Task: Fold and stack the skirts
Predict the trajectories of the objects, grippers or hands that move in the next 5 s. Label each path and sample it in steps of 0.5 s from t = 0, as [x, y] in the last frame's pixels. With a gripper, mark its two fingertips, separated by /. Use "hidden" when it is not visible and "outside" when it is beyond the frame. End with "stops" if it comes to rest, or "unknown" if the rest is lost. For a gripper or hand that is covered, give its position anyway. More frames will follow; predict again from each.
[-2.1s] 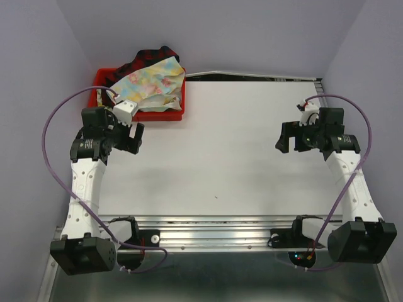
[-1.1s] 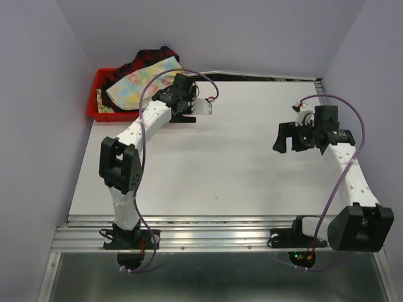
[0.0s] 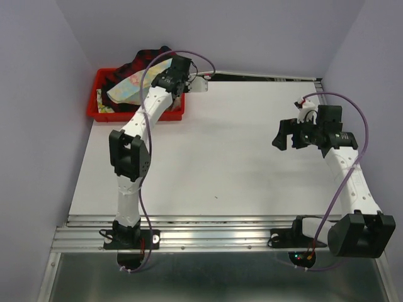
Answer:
pastel floral skirt: [151, 85] [172, 105] [208, 153] [224, 178] [224, 178] [224, 178] [224, 178] [225, 176] [234, 172] [234, 175] [233, 187]
robot's left gripper: [169, 82]/[169, 82] [175, 25]/[175, 25] [219, 97]/[219, 97] [193, 106]/[201, 114] [181, 145]/[189, 152] [181, 158]/[189, 163] [183, 165]/[189, 169] [183, 172]/[183, 172] [195, 158]/[195, 158] [197, 184]/[197, 185] [198, 141]/[199, 147]
robot's right gripper: [273, 142]/[291, 138] [268, 137]/[284, 132] [266, 146]/[281, 140] [268, 162]/[279, 156] [238, 187]/[242, 180] [225, 191]/[229, 185] [227, 189]/[228, 188] [241, 156]/[241, 156] [279, 151]/[279, 151] [270, 163]/[270, 163] [278, 194]/[278, 194]

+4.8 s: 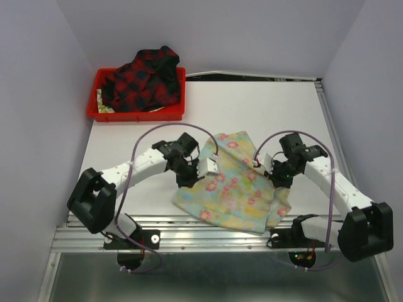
pastel floral skirt: [232, 186] [234, 188] [234, 188] [234, 188] [226, 185] [219, 174] [217, 175] [215, 174] [214, 171] stops
robot's left gripper: [192, 187]/[192, 187] [216, 115]/[216, 134] [243, 123]/[236, 141] [241, 140]/[238, 144] [226, 131]/[226, 131] [203, 107]/[203, 107] [190, 147]/[190, 147] [197, 128]/[197, 128] [192, 132]/[192, 132] [193, 137]/[193, 137] [193, 137]/[193, 137]
robot's right gripper: [275, 186]/[275, 186] [276, 194]/[276, 194] [281, 199]/[281, 199] [282, 198]/[282, 198] [278, 186]/[278, 186] [274, 146]/[274, 146] [263, 165]/[266, 152] [261, 164]/[266, 152] [254, 169]/[262, 151] [240, 172]/[241, 166] [239, 178]/[242, 168]

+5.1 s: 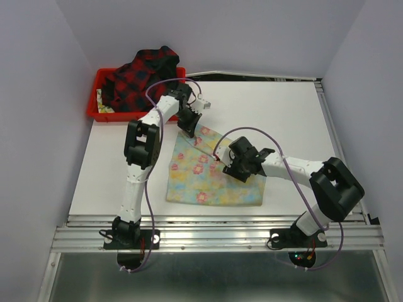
pastel floral skirt: [214, 171] [216, 169] [220, 168] [221, 168] [223, 165] [226, 135] [225, 131] [219, 162] [238, 159] [243, 154] [244, 153]
robot's left gripper: [193, 137]/[193, 137] [193, 137]/[193, 137] [191, 133]/[191, 133] [188, 133]/[188, 133] [187, 131]/[187, 131] [182, 81]/[182, 81] [170, 112]/[170, 112] [178, 102]/[178, 102] [199, 80]/[212, 92] [189, 131]/[195, 140] [197, 153]/[200, 161]
robot's right gripper: [239, 175]/[242, 166] [243, 167]/[244, 165] [247, 155]/[247, 155] [247, 162]/[247, 162] [253, 151]/[253, 151] [273, 97]/[273, 97] [280, 116]/[280, 116] [271, 128]/[271, 128] [283, 146]/[291, 140] [291, 136]/[299, 130] [300, 152]/[302, 151]

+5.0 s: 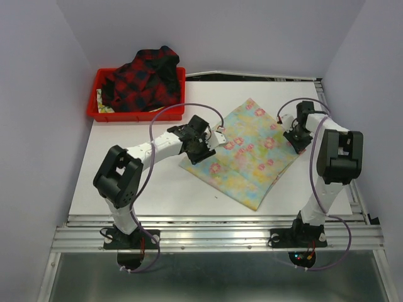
pastel floral skirt: [244, 153] [254, 152] [251, 153] [247, 153] [246, 159] [229, 175] [229, 175] [229, 175] [229, 174] [230, 172] [228, 163]
robot's left gripper: [197, 153]/[200, 161] [202, 157]/[204, 171] [218, 163]/[219, 175] [209, 156]/[212, 164] [221, 186]/[221, 188] [220, 160]/[220, 173] [199, 109]/[205, 121] [200, 114]/[204, 125] [203, 120]/[203, 122] [203, 121]/[203, 121] [201, 101]/[201, 101]
robot's right gripper: [300, 152]/[302, 151] [304, 152]/[305, 151] [294, 140]/[303, 136] [296, 145]/[299, 143] [283, 138]/[283, 138] [258, 138]/[261, 133] [257, 137]/[262, 130] [263, 139]/[267, 134] [266, 138]/[266, 137] [266, 133]/[266, 133] [268, 127]/[268, 127]

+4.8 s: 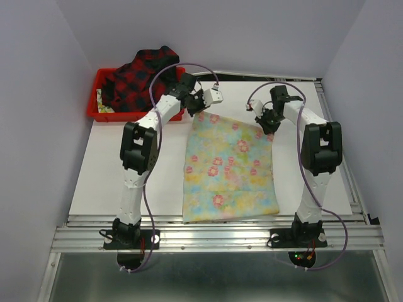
pastel floral skirt: [229, 171] [225, 152] [224, 160] [222, 167] [222, 168] [221, 172] [221, 174] [222, 174] [223, 174] [221, 175] [217, 173]
robot's left gripper: [201, 110]/[201, 110] [197, 101]/[197, 101] [188, 120]/[188, 120] [180, 157]/[180, 157] [182, 151]/[182, 151] [177, 159]/[177, 159] [181, 188]/[181, 188] [184, 181]/[184, 181] [182, 182]/[182, 184] [187, 179]/[187, 190] [183, 156]/[186, 161]
robot's right gripper: [266, 133]/[266, 133] [270, 117]/[270, 117] [268, 129]/[268, 129] [259, 165]/[259, 165] [258, 154]/[258, 154] [261, 158]/[261, 158] [260, 182]/[260, 182] [260, 178]/[260, 178] [264, 184]/[264, 180] [259, 182]/[262, 166] [258, 187]/[259, 179]

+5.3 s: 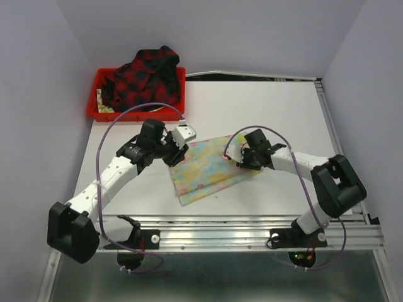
pastel floral skirt: [212, 167] [217, 161] [218, 160] [218, 160] [218, 160] [218, 161] [219, 161] [219, 162] [220, 163] [219, 165] [219, 173]
robot's left gripper: [181, 152]/[185, 158] [200, 160]/[204, 166] [220, 170]/[222, 174] [221, 175]/[222, 177] [219, 171]/[223, 176] [223, 176]/[223, 176] [227, 179]/[227, 179] [229, 181]/[229, 181] [230, 181]/[230, 181] [213, 173]/[217, 182] [190, 175]/[193, 179]
robot's right gripper: [250, 164]/[251, 158] [260, 120]/[267, 114] [249, 165]/[254, 166] [244, 167]/[246, 168] [243, 166]/[245, 167] [244, 167]/[245, 167] [244, 168]/[245, 168] [256, 156]/[257, 156] [246, 141]/[248, 142] [246, 161]/[247, 161] [246, 178]/[247, 178]

